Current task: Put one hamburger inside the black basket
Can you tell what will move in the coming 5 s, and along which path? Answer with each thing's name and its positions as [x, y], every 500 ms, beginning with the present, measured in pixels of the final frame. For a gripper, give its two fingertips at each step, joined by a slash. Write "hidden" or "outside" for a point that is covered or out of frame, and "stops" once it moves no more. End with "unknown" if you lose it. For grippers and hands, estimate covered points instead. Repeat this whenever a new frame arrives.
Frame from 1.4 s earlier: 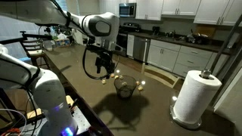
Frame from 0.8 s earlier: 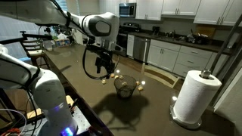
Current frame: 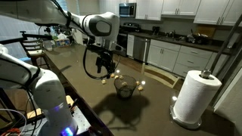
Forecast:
gripper: [108, 79]/[100, 74] [112, 76]/[103, 72] [113, 75]/[104, 71] [109, 76]/[100, 73] [108, 78]/[99, 76] [109, 80]/[100, 78] [110, 82]/[101, 80] [110, 82]/[101, 81] [107, 83]/[102, 82] [106, 83]/[104, 83] [106, 81]/[104, 81]

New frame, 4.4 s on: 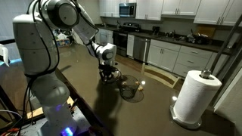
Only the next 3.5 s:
small toy hamburger: [104, 82] [105, 78] [107, 71] [115, 65] [123, 65] [126, 67] [126, 70] [125, 87]
gripper: [106, 83]/[104, 83] [106, 82]/[104, 82] [108, 75]/[106, 74] [117, 66]/[115, 66] [125, 66]/[123, 66] [128, 70]/[126, 69] [129, 71]/[126, 70] [130, 72]/[124, 69]

